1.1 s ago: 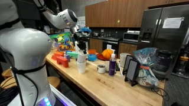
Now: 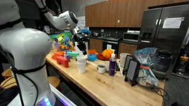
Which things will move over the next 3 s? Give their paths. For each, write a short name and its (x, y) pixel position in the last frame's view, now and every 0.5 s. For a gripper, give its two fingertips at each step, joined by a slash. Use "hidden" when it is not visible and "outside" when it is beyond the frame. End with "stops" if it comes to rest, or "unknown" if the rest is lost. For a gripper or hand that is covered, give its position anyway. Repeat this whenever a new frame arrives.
gripper: (86, 55)/(86, 55) (87, 53)/(85, 55) (88, 49)/(85, 51) (91, 45)/(88, 49) (92, 47)/(88, 52) (92, 48)/(88, 52) (92, 47)/(87, 51)

